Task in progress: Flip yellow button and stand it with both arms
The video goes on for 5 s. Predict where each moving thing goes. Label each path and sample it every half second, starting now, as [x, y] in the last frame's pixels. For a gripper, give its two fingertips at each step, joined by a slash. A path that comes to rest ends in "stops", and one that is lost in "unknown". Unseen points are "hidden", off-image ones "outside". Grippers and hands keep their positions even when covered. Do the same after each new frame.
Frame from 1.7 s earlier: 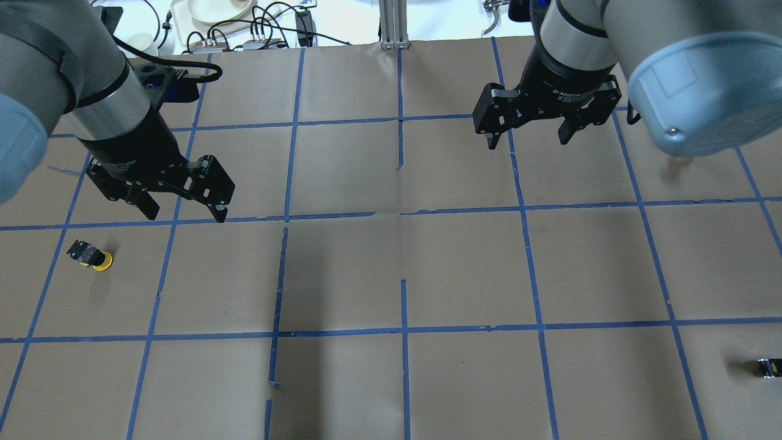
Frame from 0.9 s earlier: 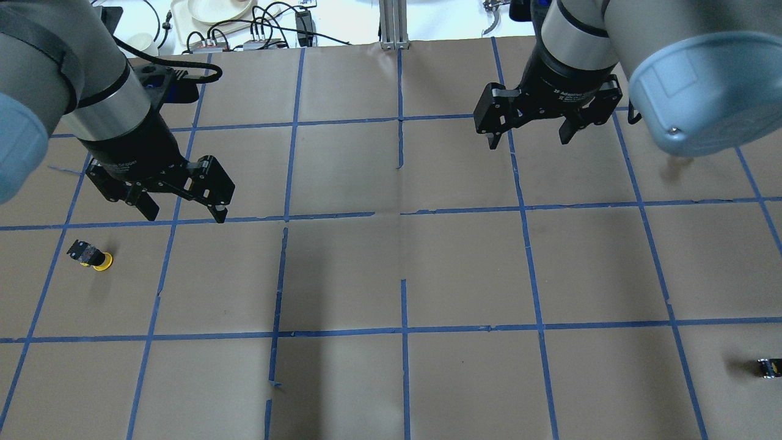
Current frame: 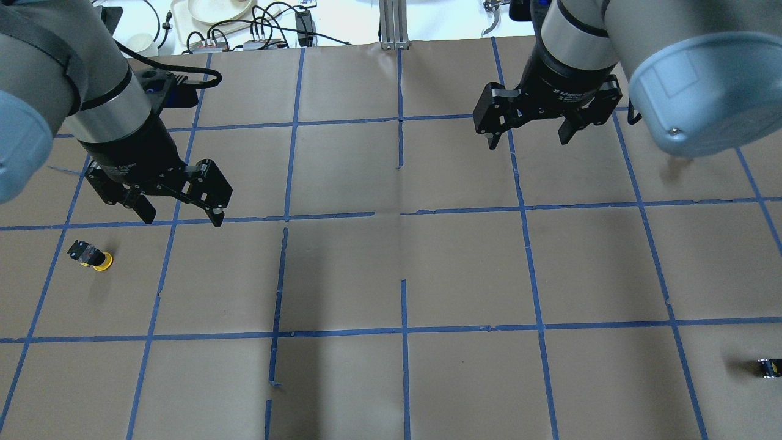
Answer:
yellow push button: [90, 257] [90, 257] [90, 257] [90, 257] [90, 257] [90, 257] [90, 257] [92, 257] [94, 259] [141, 225] [188, 192]
robot's left gripper: [155, 219]/[217, 221] [111, 215]/[173, 213] [57, 222]/[113, 220] [18, 228]/[65, 233] [24, 238]/[64, 255] [40, 247]/[78, 265] [53, 246]/[89, 262] [65, 250]/[96, 264] [78, 258]/[90, 263] [85, 240]/[99, 243] [148, 192]/[162, 188]
robot's right gripper: [493, 144]/[559, 140] [494, 144]/[560, 140] [494, 144]/[559, 140] [493, 145]/[559, 141] [494, 145]/[559, 141] [494, 146]/[560, 142] [494, 146]/[560, 142] [494, 146]/[560, 142] [494, 146]/[560, 142] [496, 144]/[562, 140] [546, 133]/[614, 140]

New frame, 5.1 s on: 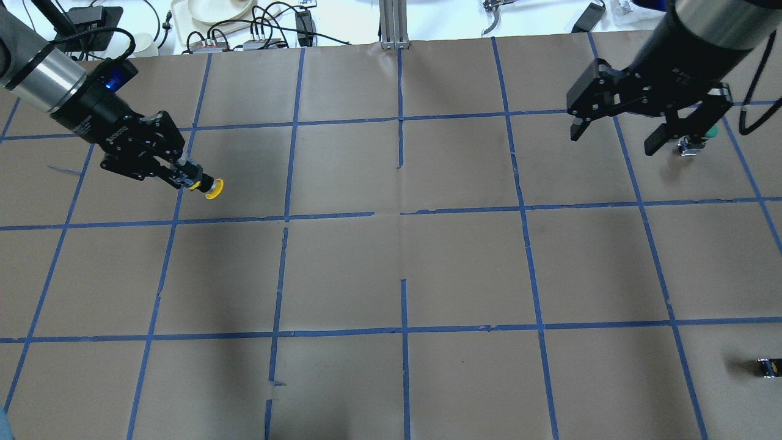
yellow push button: [202, 182] [311, 141] [389, 115] [429, 105] [443, 105] [449, 107] [451, 108] [451, 108] [451, 108] [473, 102] [544, 143]
robot's left gripper: [179, 185]/[192, 176] [301, 146]/[309, 126] [387, 126]/[388, 102] [425, 118]/[422, 94] [437, 119]/[433, 94] [443, 121]/[440, 96] [443, 122]/[441, 96] [443, 120]/[441, 95] [439, 129]/[433, 80] [421, 147]/[419, 74] [330, 158]/[349, 97]
robot's right gripper: [571, 136]/[639, 149] [616, 133]/[670, 176] [586, 66]/[609, 139] [535, 57]/[544, 136] [496, 69]/[504, 140] [462, 71]/[472, 139] [453, 87]/[460, 130] [452, 96]/[457, 123] [453, 95]/[457, 122] [464, 86]/[468, 113] [538, 130]/[550, 149]

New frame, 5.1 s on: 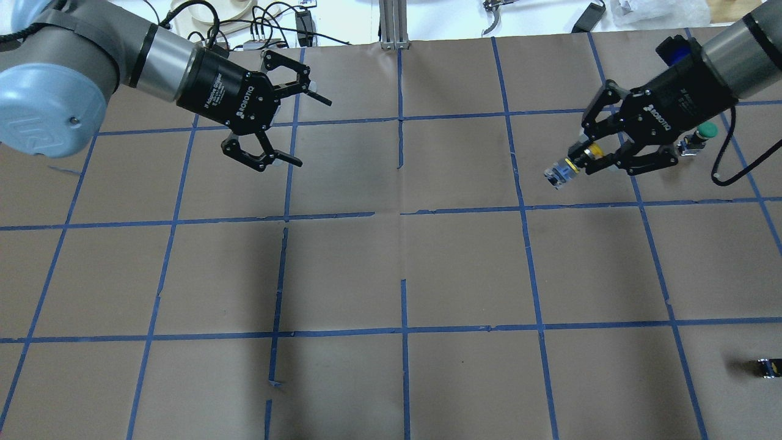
yellow push button: [573, 165] [660, 200] [729, 208] [744, 233] [746, 239] [736, 244] stops
robot's left gripper: [302, 162]/[328, 108] [205, 171]/[257, 151] [164, 174]/[225, 175] [161, 180]/[222, 188] [157, 183]/[216, 193] stops
robot's right gripper: [567, 155]/[582, 170] [653, 190]/[675, 195] [724, 202]/[745, 200] [739, 238]/[755, 231] [744, 242]/[760, 233] [738, 246]/[754, 237] [740, 247]/[773, 229] [762, 213]/outside [748, 158]/outside [646, 114]/[697, 102] [538, 124]/[601, 117]

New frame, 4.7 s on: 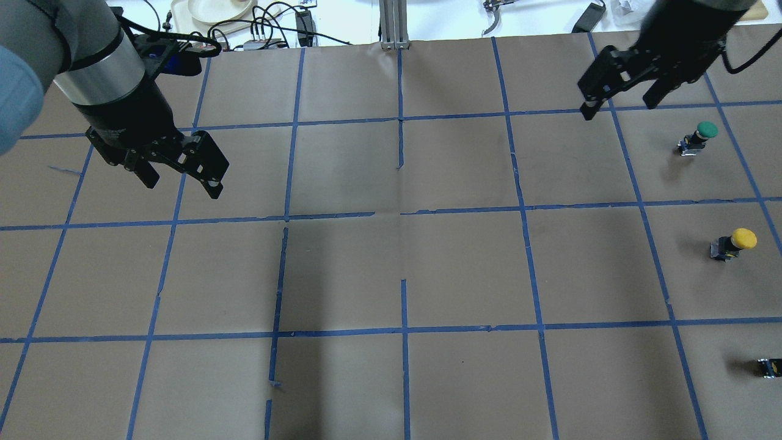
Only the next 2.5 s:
robot's right gripper: [587, 115]/[644, 106] [527, 128]/[591, 120] stops

